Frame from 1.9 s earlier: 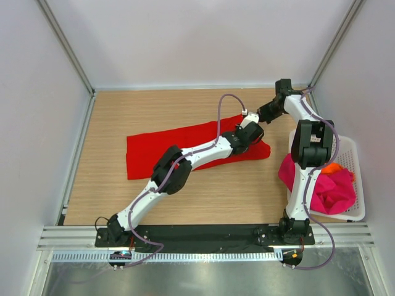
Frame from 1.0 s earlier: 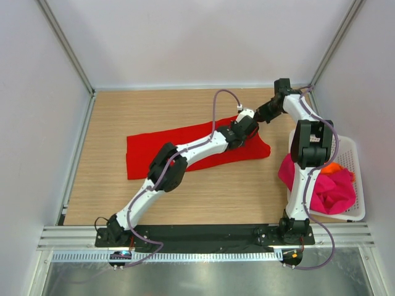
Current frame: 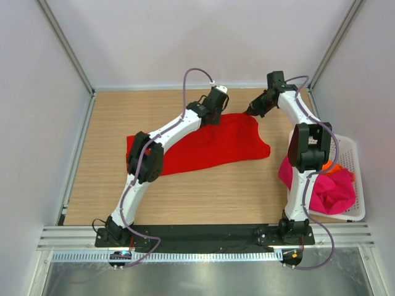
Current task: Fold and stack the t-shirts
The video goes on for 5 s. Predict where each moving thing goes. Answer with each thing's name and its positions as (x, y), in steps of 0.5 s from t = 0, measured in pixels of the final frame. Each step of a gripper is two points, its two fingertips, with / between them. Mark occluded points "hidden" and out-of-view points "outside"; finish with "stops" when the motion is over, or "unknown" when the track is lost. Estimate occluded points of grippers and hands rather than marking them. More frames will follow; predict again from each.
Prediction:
robot's left gripper: (213, 120)/(213, 120) (208, 118)/(208, 118) (204, 119)/(204, 119) (206, 132)/(206, 132) (215, 143)/(215, 143) (223, 148)/(223, 148) (214, 153)/(219, 155) (209, 142)/(214, 142) (211, 143)/(218, 142) (211, 143)/(219, 143) (210, 147)/(216, 147)
robot's right gripper: (247, 114)/(247, 114) (240, 108)/(240, 108) (237, 109)/(237, 109) (240, 126)/(240, 126) (248, 131)/(248, 131) (254, 137)/(254, 137) (257, 137)/(260, 139) (247, 120)/(254, 124) (239, 122)/(243, 124) (235, 126)/(241, 129) (235, 129)/(242, 131)

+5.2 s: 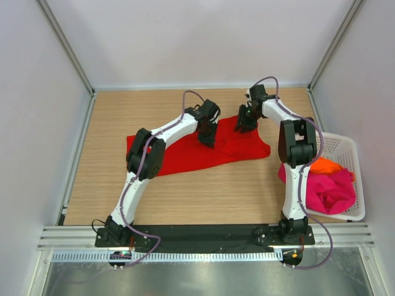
red t-shirt: (198, 147) (198, 146) (199, 145) (199, 144) (199, 144) (199, 144) (205, 136) (207, 134) (207, 134) (213, 142) (217, 154)
robot's left gripper: (212, 147)/(213, 147) (212, 147)/(212, 147) (210, 145)/(211, 145) (201, 128)/(207, 128) (190, 140)/(196, 140) (190, 144)/(196, 144) (170, 144)/(177, 145) (166, 142)/(172, 142) (151, 133)/(158, 131) (162, 164)/(168, 162) (169, 170)/(175, 169)
robot's right gripper: (235, 131)/(240, 132) (241, 130)/(241, 130) (244, 126)/(245, 126) (248, 121)/(258, 124) (241, 133)/(250, 137) (243, 145)/(252, 150) (251, 127)/(259, 131) (245, 114)/(257, 116) (193, 136)/(203, 136) (205, 156)/(215, 154) (232, 163)/(244, 163)

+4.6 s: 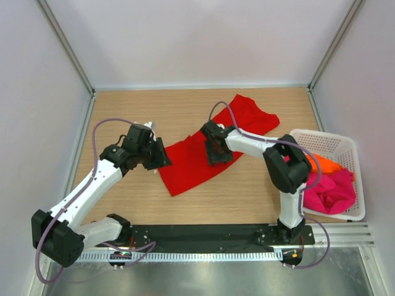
red t-shirt: (215, 146) (218, 158) (216, 156) (214, 153) (212, 151) (212, 152) (212, 153) (213, 158) stops
robot's left gripper: (165, 165)/(171, 163) (169, 168)/(176, 167) (168, 157)/(175, 158) (165, 155)/(173, 155) (172, 155)/(179, 155) (178, 166)/(183, 166) (183, 185)/(189, 184) (183, 190)/(189, 190) (189, 154)/(195, 153) (205, 123)/(211, 122) (208, 108)/(213, 106)
robot's right gripper: (214, 165)/(224, 163) (234, 137)/(247, 139) (235, 120)/(247, 123) (220, 110)/(231, 111) (216, 102)/(226, 104) (227, 111)/(238, 113) (216, 142)/(228, 142) (228, 117)/(239, 119) (226, 103)/(231, 104) (230, 97)/(238, 99) (227, 103)/(234, 105)

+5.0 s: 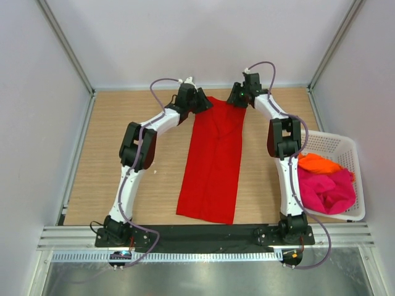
robot's left gripper: (208, 107)/(213, 105) (212, 108)/(215, 106) (211, 111)/(215, 109) (212, 111)/(215, 110) (213, 110)/(213, 110) (212, 110)/(212, 110) (209, 110)/(211, 109) (206, 102)/(208, 101) (195, 130)/(198, 129) (187, 140)/(190, 139) (184, 139)/(187, 139)
robot's right gripper: (227, 103)/(234, 105) (226, 102)/(232, 104) (225, 101)/(231, 103) (226, 103)/(231, 105) (231, 104)/(231, 104) (228, 97)/(228, 97) (230, 97)/(236, 100) (242, 98)/(249, 102) (239, 115)/(244, 119) (237, 120)/(241, 123) (239, 123)/(240, 124)

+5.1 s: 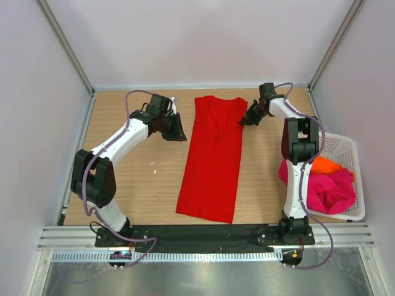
red t-shirt: (214, 160) (214, 160) (214, 160) (214, 160) (214, 160) (214, 160) (214, 160) (214, 160) (214, 155) (216, 144) (217, 137)
robot's left gripper: (183, 140)/(186, 139) (180, 141)/(182, 140) (174, 158)/(179, 157) (176, 191)/(182, 189) (170, 207)/(178, 206) (170, 208)/(179, 206) (174, 212)/(182, 209) (177, 213)/(179, 212) (180, 212)/(180, 212) (193, 163)/(193, 163) (194, 142)/(194, 142)
robot's right gripper: (240, 124)/(240, 124) (241, 124)/(241, 124) (241, 129)/(249, 134) (228, 195)/(240, 198) (231, 216)/(241, 221) (229, 216)/(237, 221) (228, 216)/(235, 220) (228, 218)/(231, 220) (236, 217)/(236, 217) (238, 167)/(238, 167) (236, 149)/(236, 149)

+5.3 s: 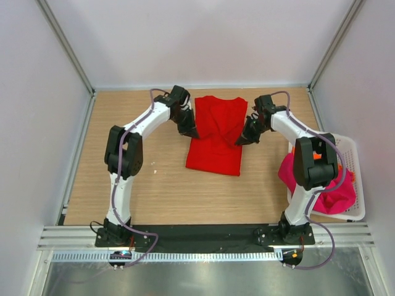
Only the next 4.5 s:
red t-shirt: (217, 136) (217, 136) (217, 134) (217, 134) (217, 134) (217, 135) (217, 136) (217, 137) (213, 144) (210, 148)
robot's left gripper: (199, 138)/(199, 138) (198, 137)/(198, 137) (199, 132)/(200, 132) (192, 134)/(194, 133) (194, 152)/(194, 152) (188, 161)/(188, 161) (200, 157)/(200, 157) (196, 169)/(196, 169) (193, 173)/(193, 173) (192, 180)/(193, 179)
robot's right gripper: (237, 145)/(237, 145) (237, 144)/(237, 144) (237, 141)/(237, 141) (243, 137)/(250, 140) (222, 162)/(222, 162) (229, 169)/(229, 169) (207, 168)/(207, 168) (225, 173)/(225, 173) (244, 183)/(244, 183) (230, 156)/(231, 156)

